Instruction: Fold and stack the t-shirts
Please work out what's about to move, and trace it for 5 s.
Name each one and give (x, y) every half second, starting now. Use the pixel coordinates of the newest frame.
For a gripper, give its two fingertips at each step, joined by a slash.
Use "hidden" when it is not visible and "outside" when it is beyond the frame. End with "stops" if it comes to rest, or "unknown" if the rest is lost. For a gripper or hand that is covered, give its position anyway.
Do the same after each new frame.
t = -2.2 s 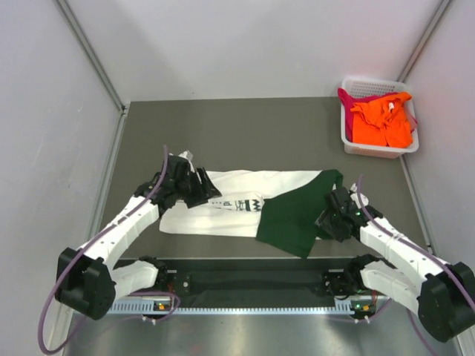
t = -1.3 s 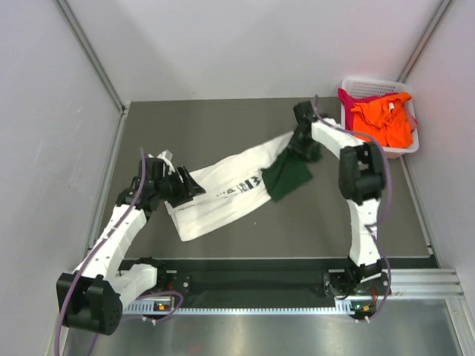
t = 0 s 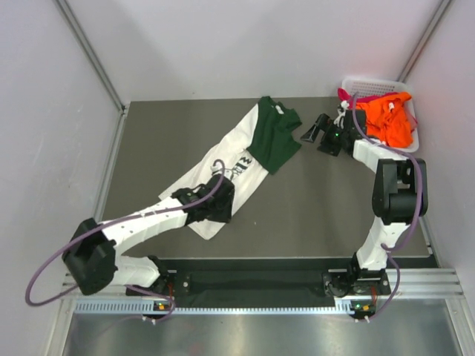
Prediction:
white and green t-shirt: (236, 165) (236, 165) (241, 168) (269, 182) (269, 182) (269, 182) (269, 182) (268, 181) (266, 178) (263, 174) (263, 174)
robot's left gripper: (221, 215)/(230, 217) (220, 217)/(228, 220) (235, 221)/(235, 221) (307, 223)/(328, 231) (252, 206)/(271, 208) (219, 175)/(233, 168) (232, 148)/(243, 140) (238, 131)/(243, 127) (234, 126)/(234, 126) (226, 122)/(233, 114) (217, 127)/(226, 118)
robot's right gripper: (301, 139)/(317, 148) (300, 139)/(315, 148) (303, 139)/(318, 149) (326, 147)/(346, 160) (322, 171)/(341, 181) (307, 146)/(321, 155) (293, 133)/(305, 141) (290, 124)/(299, 128) (293, 123)/(294, 123) (286, 113)/(295, 118) (288, 115)/(298, 121)

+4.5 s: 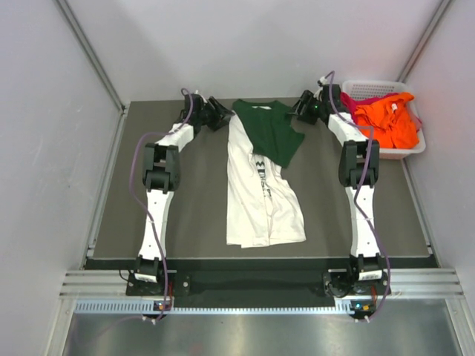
white and green t-shirt: (263, 174) (263, 174) (263, 174) (263, 174) (263, 174) (263, 175) (262, 177) (263, 179) (263, 181) (263, 177) (263, 160)
robot's left gripper: (226, 122)/(233, 114) (218, 126)/(227, 117) (201, 148)/(212, 138) (217, 219)/(231, 214) (222, 236)/(234, 231) (231, 241)/(232, 241) (227, 245)/(227, 245) (227, 247)/(227, 247) (227, 248)/(227, 248) (230, 238)/(230, 238) (229, 189)/(229, 189)
robot's right gripper: (286, 113)/(295, 119) (288, 115)/(298, 121) (295, 136)/(308, 140) (298, 221)/(310, 223) (295, 232)/(300, 233) (294, 237)/(297, 238) (293, 241)/(299, 242) (297, 246)/(298, 246) (299, 245)/(300, 245) (299, 234)/(299, 234) (300, 189)/(301, 189)

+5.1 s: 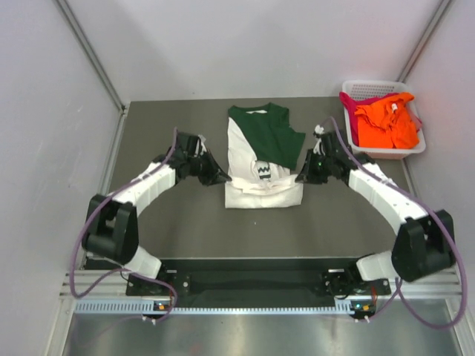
white and green t-shirt: (263, 156) (261, 150) (261, 147) (261, 146) (261, 146) (261, 146) (261, 146) (261, 146) (264, 150) (268, 155) (268, 157)
robot's left gripper: (230, 179)/(230, 179) (228, 153)/(228, 153) (226, 140)/(236, 126) (208, 161)/(222, 150) (210, 184)/(221, 179) (219, 183)/(229, 180) (223, 182)/(229, 181) (224, 186)/(231, 184) (230, 189)/(230, 189) (222, 190)/(222, 190) (221, 192)/(221, 192)
robot's right gripper: (297, 180)/(298, 180) (288, 149)/(288, 149) (280, 136)/(297, 143) (293, 170)/(303, 173) (293, 182)/(301, 183) (282, 177)/(290, 177) (285, 176)/(285, 176) (285, 176)/(285, 176) (288, 178)/(288, 178) (301, 191)/(306, 192) (294, 195)/(304, 197)

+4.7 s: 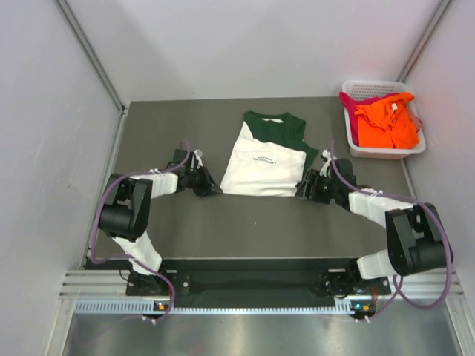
white and green t-shirt: (269, 156) (267, 158) (266, 159) (266, 159) (261, 165) (258, 169) (259, 171) (262, 176) (264, 177) (265, 167) (264, 156)
robot's left gripper: (221, 191)/(221, 191) (220, 193)/(220, 193) (219, 194)/(219, 194) (218, 194)/(218, 194) (215, 205)/(215, 205) (216, 210)/(216, 210) (217, 212)/(217, 212) (217, 215)/(217, 215) (218, 216)/(218, 216) (223, 176)/(223, 176) (221, 129)/(234, 118)
robot's right gripper: (296, 194)/(308, 197) (289, 190)/(299, 191) (284, 194)/(288, 194) (292, 211)/(292, 212) (290, 211)/(299, 214) (284, 209)/(293, 213) (288, 212)/(288, 212) (295, 219)/(295, 219) (302, 217)/(302, 217) (305, 175)/(305, 175) (285, 120)/(303, 127)

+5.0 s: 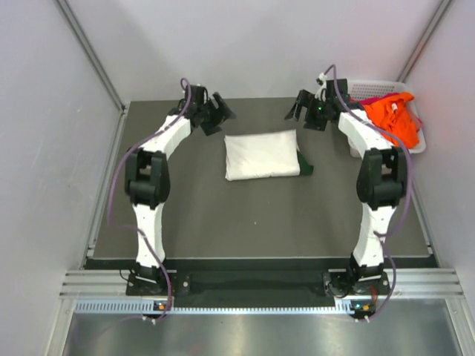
white and green t-shirt: (264, 156) (264, 158) (264, 158) (263, 159) (244, 161) stops
robot's left gripper: (221, 129)/(235, 118) (217, 154)/(231, 145) (229, 159)/(236, 154) (232, 165)/(232, 165) (197, 170)/(209, 161) (193, 164)/(203, 157) (224, 182)/(231, 177) (222, 181)/(229, 176) (199, 168)/(213, 161) (200, 167)/(212, 162) (208, 172)/(208, 172)
robot's right gripper: (285, 120)/(303, 127) (295, 144)/(314, 149) (295, 157)/(313, 162) (296, 157)/(313, 161) (294, 157)/(310, 161) (258, 156)/(260, 156) (257, 172)/(257, 173) (278, 176)/(279, 176) (289, 173)/(294, 175) (296, 173)/(308, 176) (297, 171)/(308, 174)

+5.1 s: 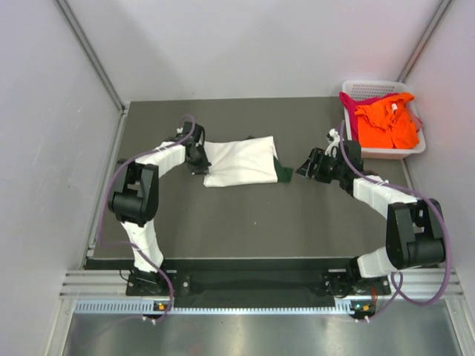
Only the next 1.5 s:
white and green t-shirt: (243, 162) (189, 171) (167, 174) (167, 174)
robot's left gripper: (206, 173)/(206, 173) (116, 186)/(132, 173) (152, 149)/(174, 135) (176, 191)/(199, 183)
robot's right gripper: (297, 171)/(308, 174) (295, 173)/(305, 176) (297, 173)/(315, 177) (328, 179)/(351, 183)

